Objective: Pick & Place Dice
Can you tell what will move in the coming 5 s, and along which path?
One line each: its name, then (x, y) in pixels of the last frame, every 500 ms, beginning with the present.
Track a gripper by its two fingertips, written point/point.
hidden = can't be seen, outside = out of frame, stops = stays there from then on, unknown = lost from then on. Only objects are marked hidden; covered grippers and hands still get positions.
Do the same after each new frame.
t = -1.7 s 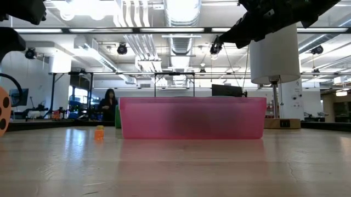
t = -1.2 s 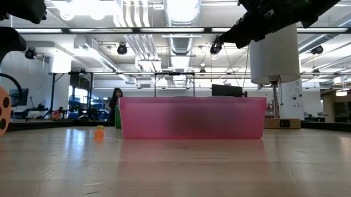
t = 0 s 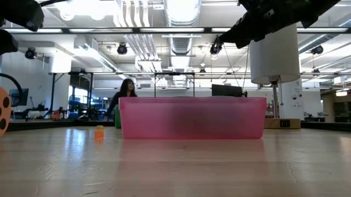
large orange foam die: (2, 112) (1, 110) (2, 112) (3, 112) (3, 112) (3, 112) (2, 112) (2, 112) (4, 108) (14, 87) (84, 65)
robot's left gripper: outside outside outside outside outside outside outside outside outside (12, 85)/outside (89, 57)/(86, 51)

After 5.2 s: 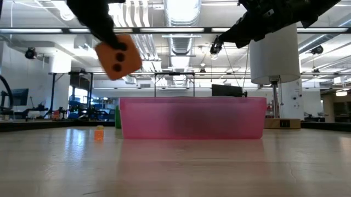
large orange foam die: (118, 56) (141, 72) (143, 82) (141, 89) (141, 90) (144, 85) (137, 88) (141, 89) stops
pink plastic bin: (192, 118) (192, 118) (189, 118) (186, 118) (185, 118) (181, 118) (177, 118) stops
robot's left gripper: (119, 53)/(117, 48) (145, 67)/(141, 66) (145, 78)/(143, 79) (143, 83)/(140, 86) (142, 84)/(139, 86) (144, 78)/(144, 81) (139, 79)/(134, 84) (142, 83)/(138, 88) (145, 82)/(141, 86) stops
robot's right gripper: (219, 39)/(219, 39) (219, 39)/(219, 39) (219, 39)/(219, 39) (219, 39)/(219, 39) (219, 39)/(219, 39) (219, 39)/(219, 39) (219, 39)/(219, 39) (219, 39)/(219, 39) (219, 39)/(219, 39) (219, 39)/(219, 39) (196, 44)/(196, 44)

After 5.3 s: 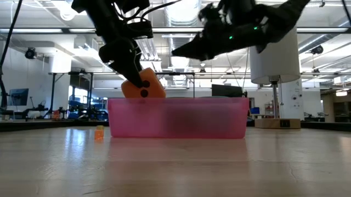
large orange foam die: (144, 90) (144, 90) (140, 94) (136, 94) (138, 92) (139, 93) (138, 95) (139, 99) (146, 106) (146, 107) (149, 109)
robot's left gripper: (145, 81)/(141, 86) (145, 81)/(142, 86) (143, 83)/(139, 88) (143, 82)/(140, 87) (146, 80)/(143, 85) (148, 79)/(145, 84) (145, 82)/(141, 87) (146, 81)/(143, 86) (145, 79)/(142, 84) (141, 71)/(137, 74) (138, 62)/(135, 64)
robot's right gripper: (172, 53)/(172, 53) (148, 58)/(148, 58) (140, 72)/(140, 72) (145, 76)/(145, 76) (142, 70)/(142, 70) (142, 70)/(142, 70) (139, 81)/(139, 81) (143, 84)/(143, 84) (147, 92)/(147, 92) (149, 85)/(149, 85) (153, 93)/(153, 93)

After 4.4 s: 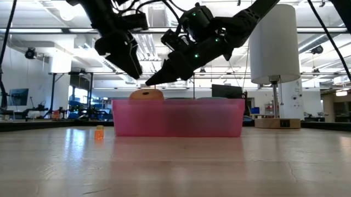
large orange foam die: (146, 106) (149, 108) (152, 110) (158, 110) (159, 110) (158, 111) (160, 111) stops
pink plastic bin: (178, 118) (179, 118) (180, 118) (188, 118) (190, 118) (188, 118) (190, 118) stops
robot's left gripper: (142, 73)/(138, 78) (138, 62)/(135, 64) (137, 63)/(134, 65) (136, 64)/(133, 66) (135, 64)/(132, 66) (135, 64)/(132, 67) (135, 64)/(132, 66) (135, 65)/(132, 67) (128, 76)/(134, 77) (117, 89)/(126, 89) (124, 94)/(131, 93)
robot's right gripper: (148, 84)/(148, 84) (153, 93)/(153, 93) (158, 98)/(158, 98) (163, 91)/(163, 91) (168, 83)/(168, 83) (167, 97)/(167, 97) (170, 90)/(170, 90) (183, 57)/(183, 57) (206, 39)/(206, 39) stops

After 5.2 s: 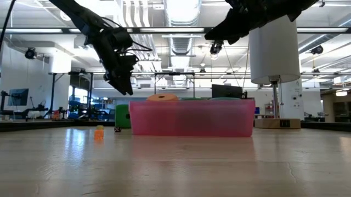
robot's left gripper: (125, 94)/(131, 94) (125, 106)/(130, 106) (123, 107)/(127, 108) (127, 104)/(126, 103) (130, 102)/(127, 103) (130, 103)/(128, 103) (130, 103)/(128, 103) (129, 102)/(128, 102) (128, 105)/(127, 105) (128, 108)/(127, 109) (127, 109)/(127, 110)

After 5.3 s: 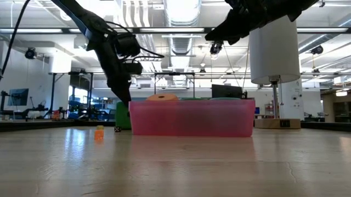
robot's left gripper: (128, 109)/(129, 110) (128, 110)/(129, 111) (128, 108)/(130, 110) (130, 94)/(132, 94) (131, 92)/(132, 92) (130, 93)/(131, 93) (128, 94)/(129, 94) (132, 93)/(134, 94) (131, 95)/(132, 96) (131, 101)/(131, 101) (130, 102)/(130, 102)

